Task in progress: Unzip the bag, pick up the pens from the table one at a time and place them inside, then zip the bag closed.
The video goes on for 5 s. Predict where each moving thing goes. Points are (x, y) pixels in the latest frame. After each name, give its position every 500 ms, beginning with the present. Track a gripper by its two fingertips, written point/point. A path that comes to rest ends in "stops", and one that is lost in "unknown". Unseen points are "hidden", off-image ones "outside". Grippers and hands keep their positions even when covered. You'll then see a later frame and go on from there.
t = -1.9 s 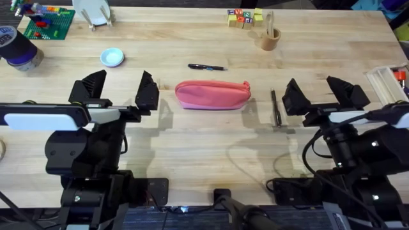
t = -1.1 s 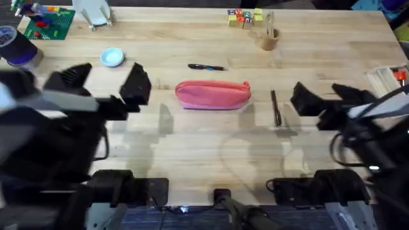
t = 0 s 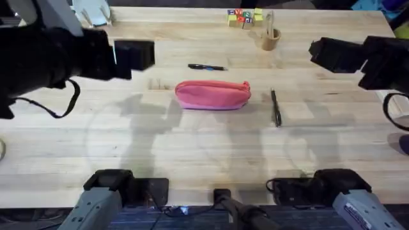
robot's left gripper: (100, 41)/(144, 46) (132, 56)/(162, 86) (155, 62)/(171, 95) (162, 66)/(173, 95) (168, 68)/(177, 93) (176, 67)/(185, 91) (180, 72)/(188, 94) (189, 84)/(190, 85) stops
robot's right gripper: (315, 44)/(352, 47) (315, 44)/(352, 47) (315, 44)/(352, 47) (315, 44)/(352, 47) (315, 44)/(352, 47) (315, 44)/(352, 47) (315, 44)/(352, 47) (315, 44)/(352, 47) (312, 45)/(348, 47) (300, 46)/(328, 51) (285, 57)/(308, 70)

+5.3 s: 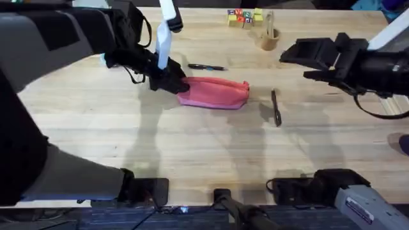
pink zippered pencil bag: (213, 93) (213, 93) (213, 93) (213, 93) (213, 93) (213, 93) (212, 93) (213, 91) (216, 87) (220, 80) (220, 77)
robot's right gripper: (284, 57)/(306, 71) (282, 58)/(305, 73) (272, 57)/(293, 73) (255, 63)/(276, 76) (237, 71)/(258, 82) (228, 78)/(248, 88) (237, 82)/(242, 84) (241, 83)/(241, 83) (247, 70)/(247, 70) (250, 63)/(250, 63) (252, 41)/(252, 41)

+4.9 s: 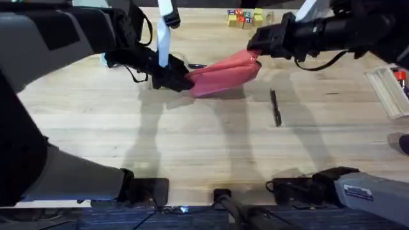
pink zippered pencil bag: (223, 75) (212, 84) stops
robot's right gripper: (251, 45)/(251, 45) outside (263, 1)/(263, 1) (252, 19)/(277, 29) (260, 59)/(286, 48) (261, 64)/(286, 44) (265, 65)/(291, 44) (262, 68)/(288, 50) (251, 78)/(272, 63) (244, 79)/(263, 66) (239, 76)/(258, 64)

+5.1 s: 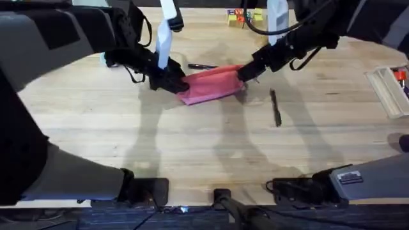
robot's right gripper: (239, 75)/(258, 63) (240, 76)/(254, 68) (245, 71)/(245, 71) (245, 71)/(245, 71) (248, 62)/(248, 62) (236, 66)/(236, 66) (222, 68)/(222, 68) (222, 67)/(222, 67) (223, 62)/(223, 62) (217, 64)/(217, 64) (203, 68)/(203, 68)

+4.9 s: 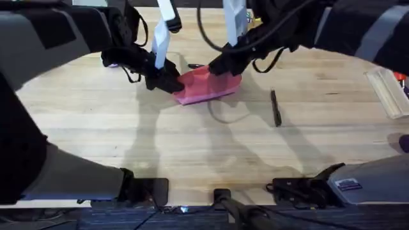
robot's left gripper: (185, 84)/(185, 84) (185, 84)/(185, 84) (185, 84)/(185, 84) (185, 83)/(185, 83) (185, 83)/(185, 83) (184, 79)/(186, 86) (182, 72)/(190, 93) (167, 48)/(180, 77) (161, 60)/(176, 89) stops
robot's right gripper: (209, 67)/(209, 67) (182, 79)/(183, 79) (174, 83)/(174, 83) (164, 99)/(177, 80) (200, 72)/(217, 47) (228, 62)/(253, 32) (231, 63)/(255, 33) (234, 61)/(250, 27) (229, 60)/(228, 23) (229, 55)/(222, 16) (225, 37)/(225, 37)

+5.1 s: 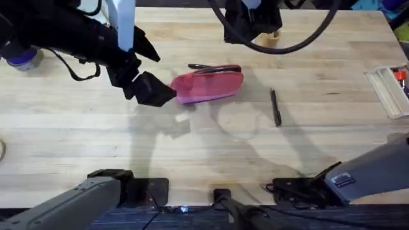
robot's right gripper: (224, 37)/(224, 37) (223, 44)/(223, 44) (214, 63)/(214, 63) (210, 71)/(210, 71) (208, 76)/(208, 76) (207, 78)/(207, 78) (211, 91)/(205, 70) (212, 92)/(206, 70) (228, 66)/(228, 39) (255, 48)/(273, 31) (278, 48)/(310, 49)

